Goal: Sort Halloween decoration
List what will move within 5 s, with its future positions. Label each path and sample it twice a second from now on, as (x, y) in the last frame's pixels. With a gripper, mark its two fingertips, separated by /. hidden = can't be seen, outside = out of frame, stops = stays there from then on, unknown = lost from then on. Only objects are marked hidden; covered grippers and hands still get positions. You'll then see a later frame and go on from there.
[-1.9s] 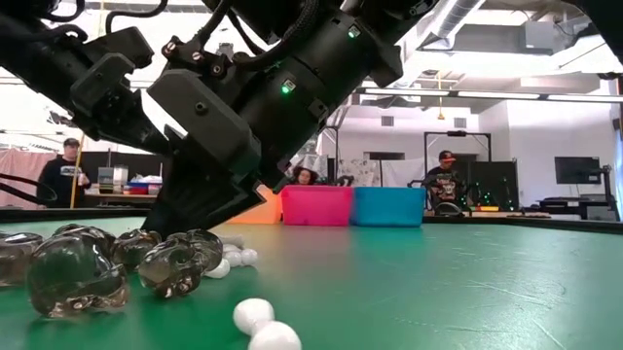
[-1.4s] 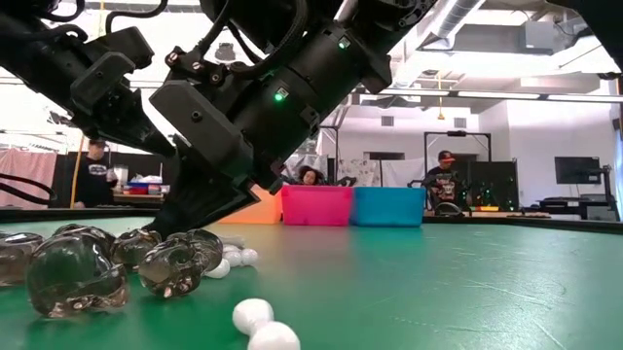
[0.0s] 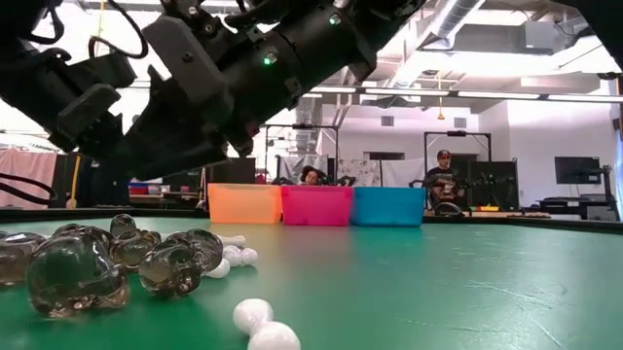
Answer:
smoky translucent skull: (170, 269) (170, 269) (170, 269) (170, 269) (170, 269) (170, 269) (170, 269) (170, 269) (197, 269) (224, 269) (251, 269)
robot's left gripper: (150, 168)/(150, 168) (146, 175)/(146, 175) (146, 175)/(146, 175) (146, 175)/(146, 175) (143, 175)/(143, 175) (139, 175)/(139, 175) (140, 174)/(140, 174) (137, 175)/(137, 175) (137, 165)/(137, 165) stops
robot's right gripper: (108, 163)/(137, 172) (97, 201)/(128, 204) (108, 230)/(132, 229) (114, 225)/(126, 226) (136, 182)/(146, 184) (195, 152)/(200, 153) (236, 161)/(248, 162) (221, 131)/(227, 154) (146, 105)/(159, 137) (97, 183)/(129, 193) (113, 253)/(141, 247)

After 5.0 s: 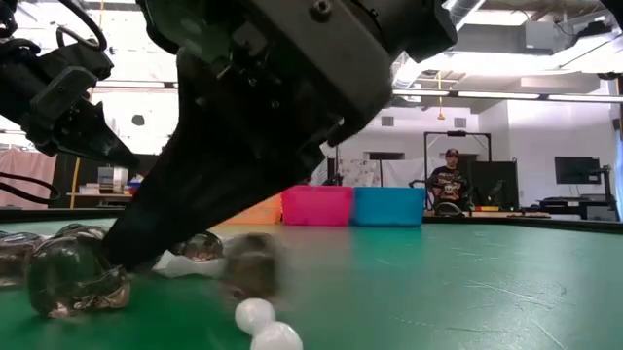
smoky translucent skull: (251, 269) (351, 302) stops
smoky translucent skull: (197, 250) (196, 249) (198, 243) (182, 209) (201, 168) hidden hidden hidden hidden hidden hidden
robot's right gripper: (113, 253)/(141, 247) (132, 254)/(150, 248) (138, 240)/(145, 238) (132, 201)/(139, 201) (151, 167)/(155, 167) (228, 127)/(231, 127) (238, 132)/(247, 136) (315, 51)/(311, 78) outside/(325, 45) (429, 152)/(352, 198) (410, 226)/(320, 231)

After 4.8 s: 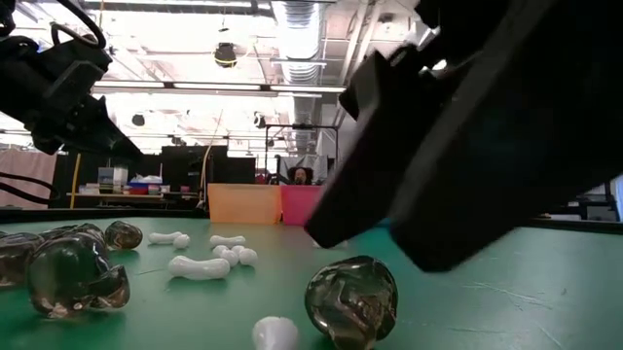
smoky translucent skull: (351, 302) (351, 302) (351, 302) hidden (350, 287) (378, 272) (374, 247) stops
white plastic bone: (275, 337) (275, 337) (275, 337) (270, 337) (253, 336) (200, 322) (200, 322) (200, 322) (200, 322) (194, 321) (188, 321)
robot's left gripper: (143, 153)/(143, 153) (143, 154)/(143, 154) (146, 156)/(146, 156) (150, 159)/(150, 159) (149, 163)/(149, 163) (149, 163)/(149, 163) (149, 162)/(149, 162) (148, 164)/(148, 164) (152, 159)/(152, 159) stops
robot's right gripper: (419, 217)/(325, 225) (452, 249)/(322, 240) (394, 206)/(283, 210) outside/(251, 326) outside (307, 323)/(295, 314) (256, 193)/(253, 193) (378, 65)/(374, 69) (407, 114)/(396, 123) (394, 224)/(361, 224) (377, 285)/(359, 277)

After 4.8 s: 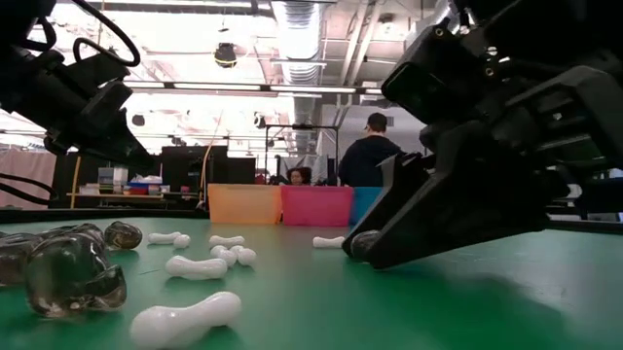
robot's left gripper: (151, 161)/(154, 160) (150, 165)/(153, 164) (150, 166)/(152, 165) (150, 166)/(152, 166) (150, 166)/(152, 166) (145, 166)/(147, 166) (144, 164)/(146, 164) (142, 167)/(143, 167) stops
robot's right gripper: (377, 273)/(352, 264) (370, 276)/(360, 273) (299, 143)/(301, 148) (269, 98)/(274, 101) (239, 131)/(253, 137) (223, 56)/(227, 77) (175, 117)/(184, 131) (144, 207)/(155, 209) (151, 250)/(159, 247) (159, 244)/(159, 244) (206, 159)/(206, 159)

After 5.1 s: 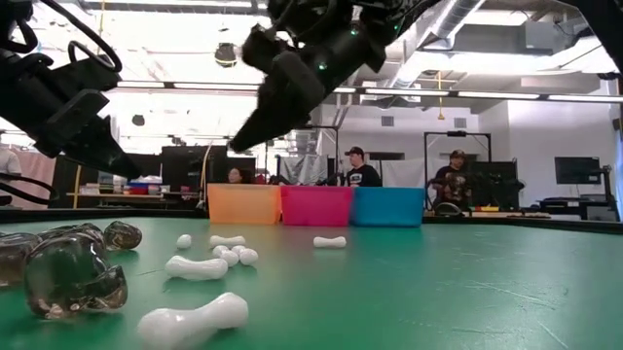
white plastic bone: (330, 241) (330, 241) (330, 241) (330, 241) (332, 241) (334, 241) (329, 240) (297, 236) (264, 232) (237, 230) hidden
robot's right gripper: (228, 148)/(228, 148) (344, 153)/(344, 153) (349, 156)/(354, 160) (313, 135)/(311, 143) (303, 236)/(304, 234) (367, 288)/(367, 284) (355, 275)/(355, 275) (338, 195)/(338, 195) (280, 198)/(281, 196) (236, 203)/(238, 201) (201, 221)/(203, 219)

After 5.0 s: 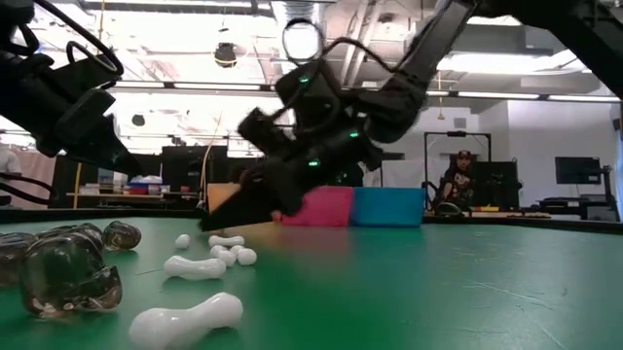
white plastic bone: hidden hidden (233, 227) (238, 225) (244, 222) (245, 222) (245, 222) (245, 222) hidden hidden (349, 224)
robot's left gripper: (140, 167)/(142, 167) (136, 171)/(139, 171) (136, 171)/(138, 172) (136, 172)/(138, 172) (136, 172)/(138, 172) (189, 160)/(189, 160) (228, 155)/(228, 155) (232, 196)/(232, 196) (234, 219)/(234, 219) (243, 240)/(243, 240) (247, 184)/(247, 184)
robot's right gripper: (201, 221)/(203, 219) (208, 243)/(209, 242) (209, 205)/(209, 205) (278, 127)/(278, 128) (245, 159)/(245, 159) (266, 43)/(267, 43) outside outside outside outside outside

